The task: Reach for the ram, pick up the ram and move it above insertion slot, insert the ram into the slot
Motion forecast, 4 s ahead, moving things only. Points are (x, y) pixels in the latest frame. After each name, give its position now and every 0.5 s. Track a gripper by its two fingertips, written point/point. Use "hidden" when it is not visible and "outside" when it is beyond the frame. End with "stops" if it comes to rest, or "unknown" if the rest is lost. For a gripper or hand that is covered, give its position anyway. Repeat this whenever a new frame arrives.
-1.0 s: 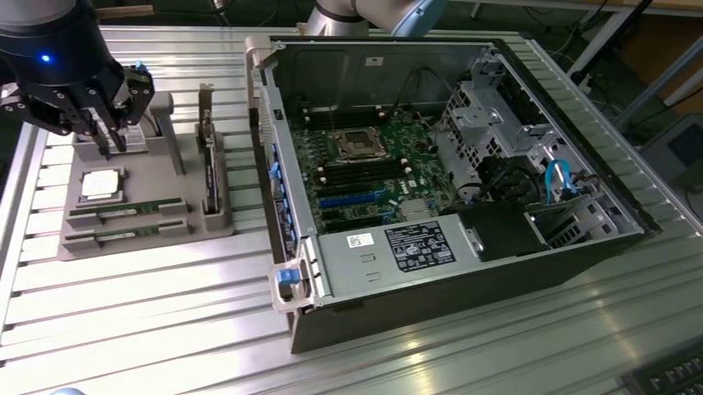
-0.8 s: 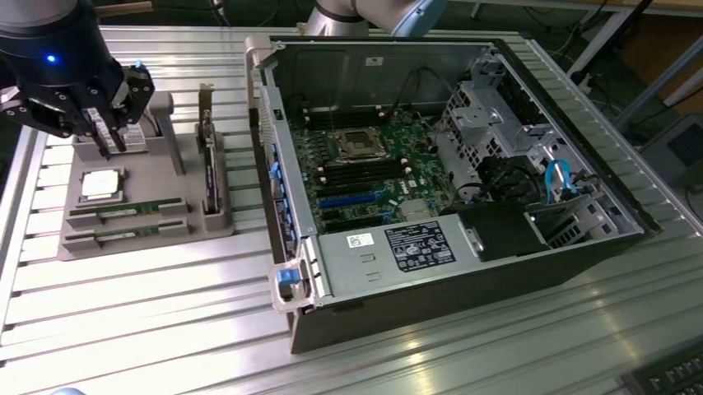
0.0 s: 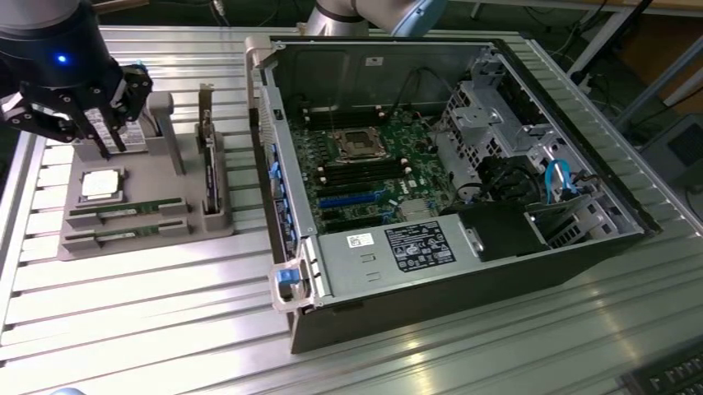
black two-finger robot gripper: (108, 157)/(123, 150) (109, 159)/(123, 151) (110, 161)/(122, 152) (111, 163)/(122, 153) (112, 165)/(121, 153) (113, 167)/(121, 155) (115, 168)/(119, 155) stops

